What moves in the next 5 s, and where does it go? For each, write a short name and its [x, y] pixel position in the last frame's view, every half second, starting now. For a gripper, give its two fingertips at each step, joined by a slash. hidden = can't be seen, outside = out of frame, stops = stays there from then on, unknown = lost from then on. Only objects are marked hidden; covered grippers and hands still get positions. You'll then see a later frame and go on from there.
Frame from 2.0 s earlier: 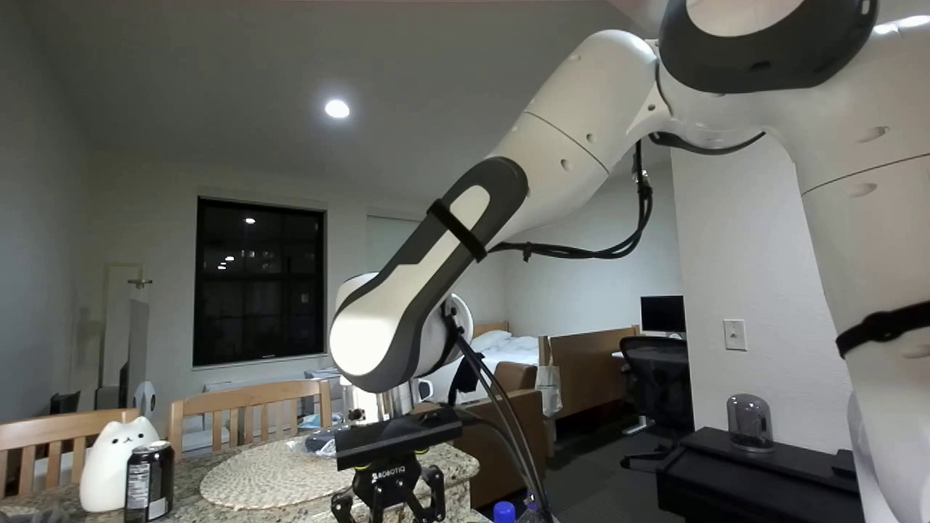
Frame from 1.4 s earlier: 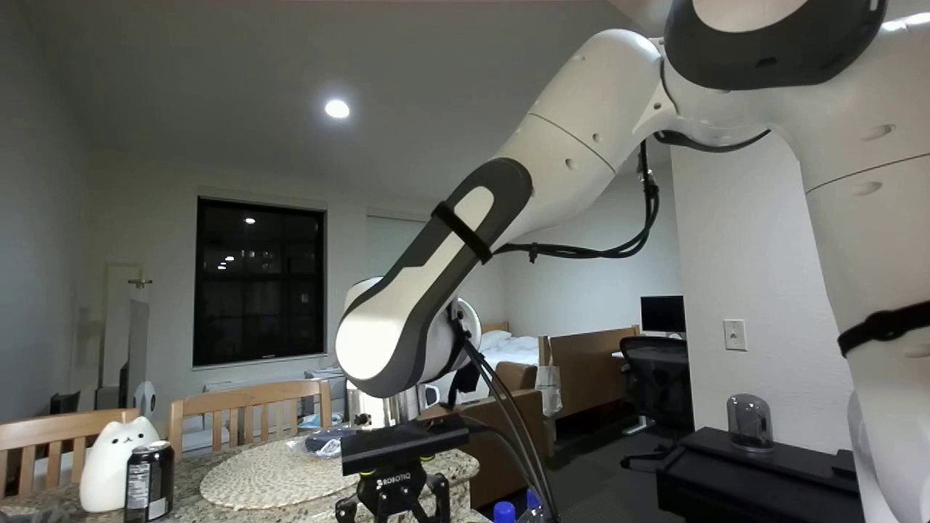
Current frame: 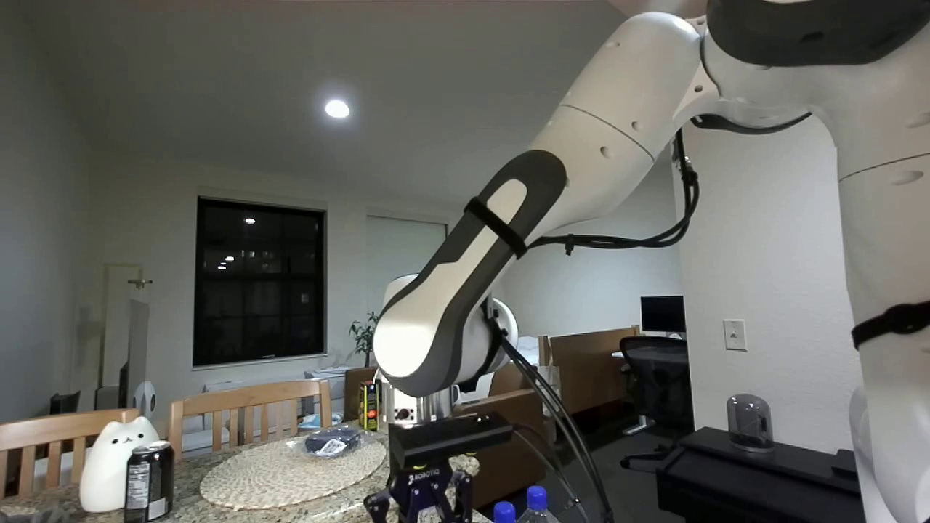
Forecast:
gripper: outside outside outside outside outside outside [428, 509]/outside [388, 489]/[320, 506] outside outside outside

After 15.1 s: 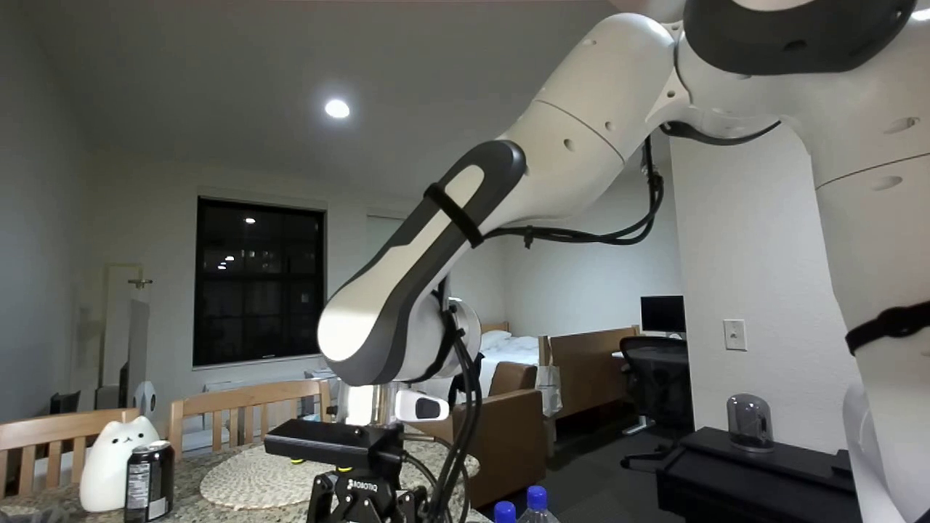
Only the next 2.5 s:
gripper: outside [382, 513]/[318, 497] [366, 482]/[291, 472] [453, 453]/[386, 461] [493, 425]/[448, 453] [461, 429]/[416, 457]

